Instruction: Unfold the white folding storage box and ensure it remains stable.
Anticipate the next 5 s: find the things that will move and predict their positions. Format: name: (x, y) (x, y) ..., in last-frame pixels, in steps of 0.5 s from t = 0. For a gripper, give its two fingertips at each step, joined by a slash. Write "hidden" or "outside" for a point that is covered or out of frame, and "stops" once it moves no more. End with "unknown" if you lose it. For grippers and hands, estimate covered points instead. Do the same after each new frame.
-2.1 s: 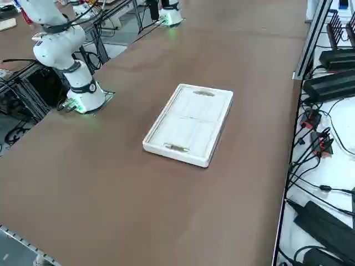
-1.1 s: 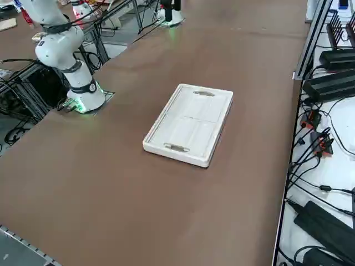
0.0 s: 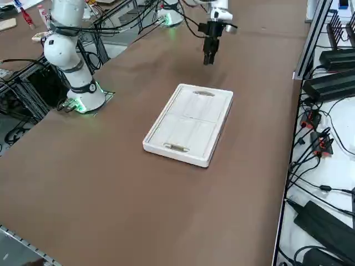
gripper: (205, 64)/(211, 64) (207, 81)/(211, 82) (207, 87)/(210, 89) (205, 88)/(208, 91) (205, 89)/(207, 91) (205, 89)/(207, 92) (205, 90)/(207, 92) (204, 91)/(206, 92) (205, 91)/(206, 92) (205, 89)/(206, 90) (206, 83)/(207, 85)

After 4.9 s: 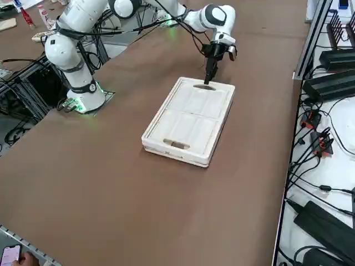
white folding storage box: (189, 120) (190, 118) (191, 117) (191, 115) (192, 113) (192, 111) (191, 110) (190, 109) stops
gripper: (206, 84)/(207, 86) (207, 80)/(208, 82) (208, 77)/(209, 79) (208, 72)/(209, 75) (209, 68)/(211, 71) (209, 64)/(211, 67) (209, 60)/(211, 63) (209, 60)/(210, 63) (208, 59)/(209, 62) stops

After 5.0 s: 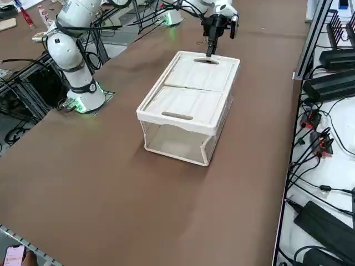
gripper: (208, 57)/(208, 60) (208, 57)/(209, 60) (208, 56)/(209, 60) (208, 56)/(209, 59) (208, 55)/(210, 59) (210, 49)/(211, 52) (212, 42)/(213, 45) (212, 35)/(213, 41) (209, 27)/(209, 29) (210, 50)/(210, 50) (205, 73)/(205, 73)

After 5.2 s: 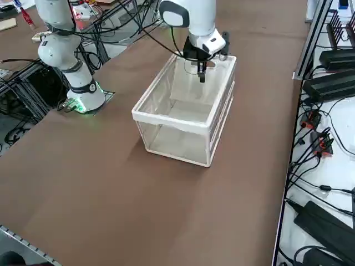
gripper: (202, 80)/(202, 79) (202, 82)/(202, 82) (202, 81)/(202, 81) (202, 81)/(202, 81) (201, 80)/(201, 80) (191, 90)/(191, 90) (176, 109)/(176, 108) (170, 121)/(170, 121) (163, 137)/(163, 137) (165, 136)/(165, 136) (177, 103)/(178, 103)

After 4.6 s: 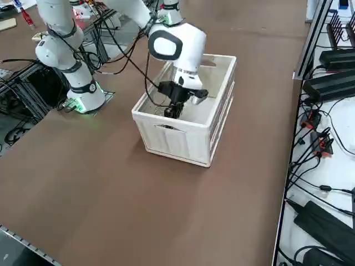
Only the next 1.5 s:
gripper: (168, 132)/(169, 132) (179, 92)/(179, 92) (177, 63)/(180, 60) (166, 42)/(178, 30)

